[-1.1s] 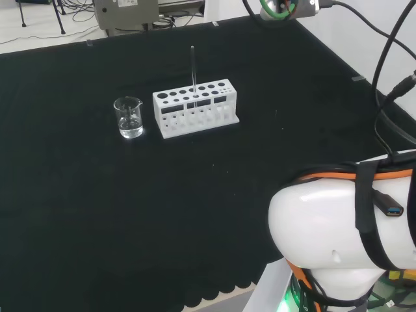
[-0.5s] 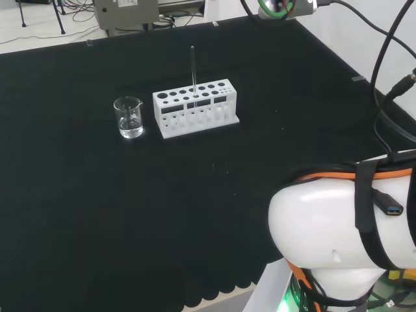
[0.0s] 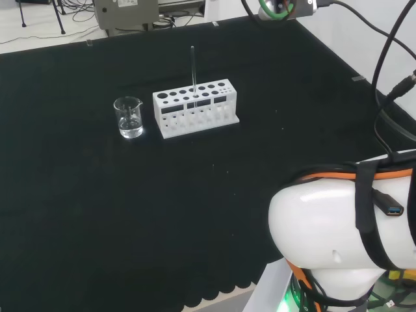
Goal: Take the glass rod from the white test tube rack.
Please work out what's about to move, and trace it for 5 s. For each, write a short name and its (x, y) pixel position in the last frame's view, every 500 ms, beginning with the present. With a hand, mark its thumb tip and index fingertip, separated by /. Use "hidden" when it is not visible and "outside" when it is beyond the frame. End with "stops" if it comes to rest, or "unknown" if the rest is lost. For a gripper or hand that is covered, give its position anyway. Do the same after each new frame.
five-fingered robot hand: outside outside outside outside outside outside (171, 10)/(176, 1) (173, 18)/(178, 7) (176, 29)/(181, 14) (181, 39)/(186, 23) (179, 48)/(184, 32)

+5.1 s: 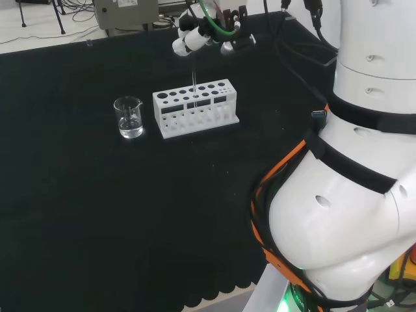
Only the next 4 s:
clear glass rod: (194, 84) (194, 84) (194, 84) (194, 84) (195, 84) (194, 79) (193, 66) (190, 55) (185, 47)
five-fingered robot hand: (179, 49)/(183, 34) (180, 53)/(184, 38) (185, 57)/(187, 42) (188, 60)/(189, 46) (192, 61)/(190, 50) (193, 57)/(188, 45) (191, 46)/(187, 33) (189, 34)/(186, 21) (188, 25)/(185, 11)

